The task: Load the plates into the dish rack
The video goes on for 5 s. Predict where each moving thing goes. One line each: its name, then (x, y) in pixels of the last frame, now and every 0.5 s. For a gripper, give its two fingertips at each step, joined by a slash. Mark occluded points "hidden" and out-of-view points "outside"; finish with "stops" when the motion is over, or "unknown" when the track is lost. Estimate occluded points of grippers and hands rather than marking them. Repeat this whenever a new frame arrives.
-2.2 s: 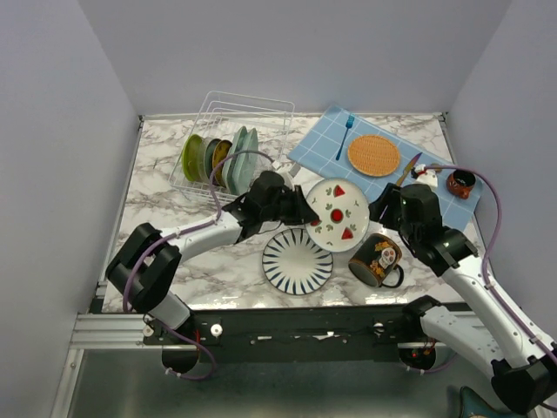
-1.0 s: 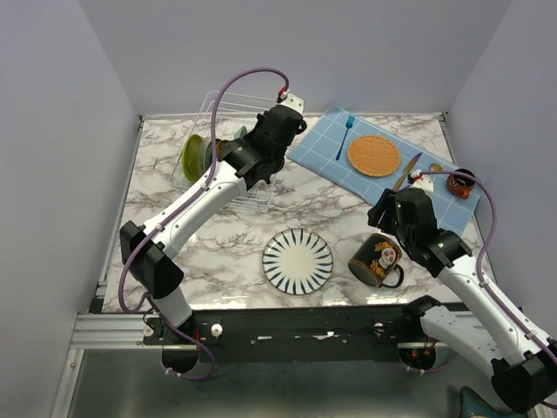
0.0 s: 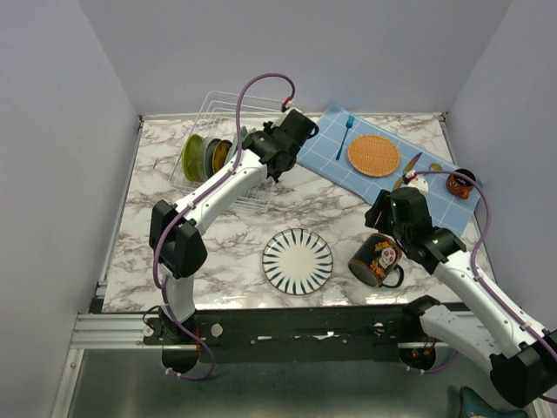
robot's left gripper: (253, 151)/(255, 152) (249, 150)/(251, 151) (249, 149)/(250, 150) (248, 153)/(249, 153) (246, 152)/(247, 152) (242, 154)/(244, 154) (244, 161)/(245, 162) (243, 164)/(244, 164) (240, 162)/(246, 163) (232, 157)/(247, 159) (219, 143)/(249, 145)

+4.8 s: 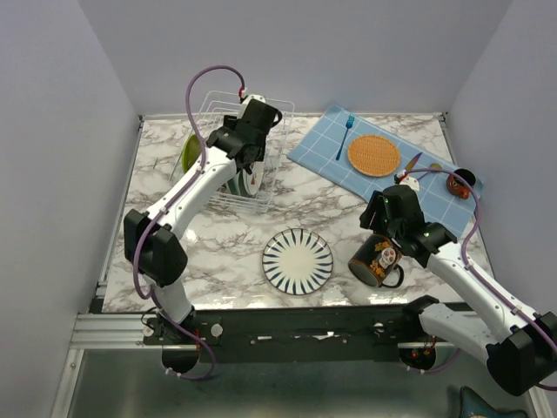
white plate with blue stripes: (298, 261) (298, 261) (298, 261) (298, 261) (297, 261) (296, 259) (299, 249) (302, 239) (298, 242) stops
robot's left gripper: (228, 148)/(248, 150) (220, 142)/(252, 143) (231, 194)/(259, 195) (242, 216)/(268, 216) (245, 216)/(271, 216) (247, 216)/(273, 216) (248, 227)/(273, 227) (252, 241)/(276, 240) (262, 247)/(282, 243) (263, 246)/(283, 242) (267, 243)/(287, 239)
robot's right gripper: (362, 217)/(379, 221) (345, 221)/(368, 224) (321, 234)/(339, 232) (318, 243)/(331, 243) (317, 243)/(323, 244) (320, 244)/(321, 244) (325, 240)/(326, 240) (332, 236)/(333, 236) (328, 241)/(328, 241) (325, 242)/(326, 243) (326, 245)/(327, 245)

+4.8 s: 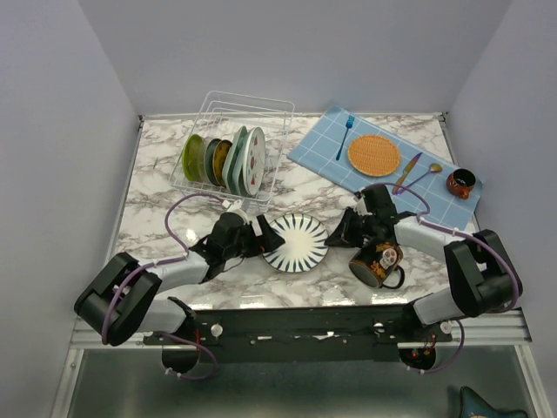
white plate with blue stripes: (295, 243) (299, 241) (300, 240) (301, 239) (302, 237) (309, 234) (309, 239) (307, 241) (303, 242) stops
robot's left gripper: (265, 245)/(284, 241) (270, 240)/(290, 237) (273, 238)/(290, 236) (276, 231)/(293, 230) (277, 229)/(294, 228) (293, 228)/(307, 228) (306, 242)/(317, 243) (302, 245)/(313, 247) (298, 248)/(310, 251) (292, 251)/(304, 254) (287, 253)/(298, 255)

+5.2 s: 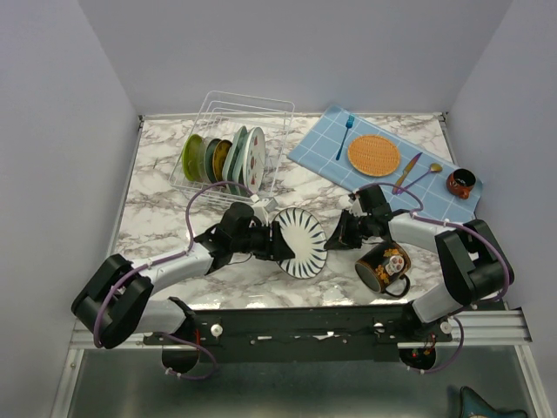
white plate with blue stripes: (299, 243) (297, 243) (297, 242) (299, 224) (290, 173) (267, 140) (261, 149) (265, 151) (267, 157) stops
robot's left gripper: (287, 253)/(295, 255) (284, 253)/(285, 253) (285, 253)/(287, 253) (284, 238)/(286, 238) (277, 188)/(279, 188) (251, 145)/(254, 146) (250, 155)/(253, 156) (254, 156)/(256, 156) (256, 162)/(259, 163) (253, 161)/(255, 161) (252, 168)/(254, 168)
robot's right gripper: (326, 246)/(326, 246) (325, 246)/(325, 246) (322, 238)/(331, 242) (341, 204)/(357, 209) (346, 212)/(362, 217) (344, 220)/(360, 226) (343, 223)/(359, 229) stops

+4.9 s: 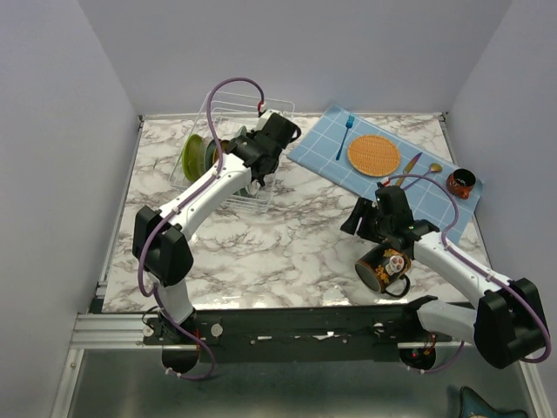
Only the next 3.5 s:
robot's left gripper: (252, 163)/(255, 163) (253, 173)/(255, 173) (256, 177)/(259, 178) (255, 176)/(258, 176) (250, 174)/(257, 175) (247, 173)/(261, 175) (247, 157)/(262, 159) (231, 141)/(259, 142)

